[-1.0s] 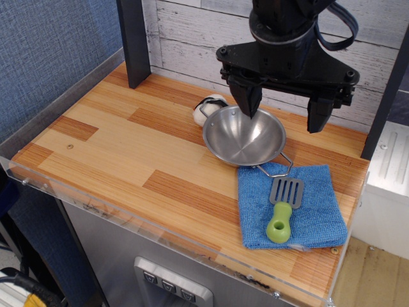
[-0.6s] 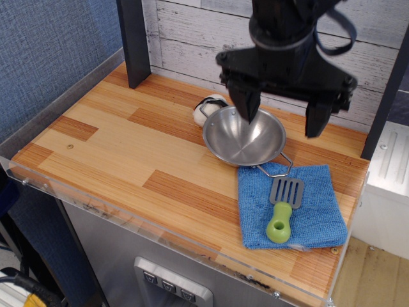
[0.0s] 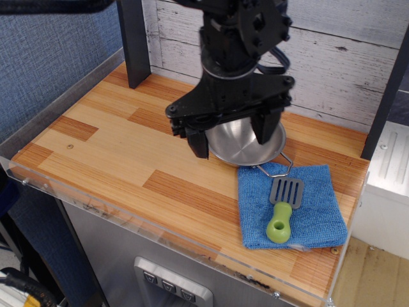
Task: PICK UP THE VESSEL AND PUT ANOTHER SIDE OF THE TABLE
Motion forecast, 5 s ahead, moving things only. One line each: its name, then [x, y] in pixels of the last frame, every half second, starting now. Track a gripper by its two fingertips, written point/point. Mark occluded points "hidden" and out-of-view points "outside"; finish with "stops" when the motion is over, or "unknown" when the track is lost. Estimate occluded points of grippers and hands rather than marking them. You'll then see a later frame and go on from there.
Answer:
steel bowl with wire handles: [244, 136] [244, 136] [244, 136] [245, 136] [251, 134] [252, 129] [252, 82] [172, 74] [103, 77] [79, 100] [70, 121]
black robot gripper: [203, 157]/[263, 143] [199, 168]/[250, 151] [196, 179]/[236, 159] [205, 166]/[229, 156] [218, 155]/[228, 148] [214, 145]/[225, 136] [202, 98]/[217, 90] [122, 95]/[138, 87] [56, 101]/[70, 93] [39, 123]/[53, 116] [33, 141]/[45, 136]

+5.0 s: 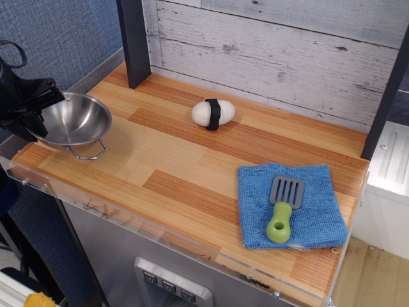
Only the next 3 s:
black robot gripper: [33, 141]/[45, 136] [41, 147]/[52, 143] [39, 147]/[51, 144] [29, 142]/[57, 131] [19, 138]/[62, 119] [23, 100]/[68, 82] [26, 72]/[75, 56]

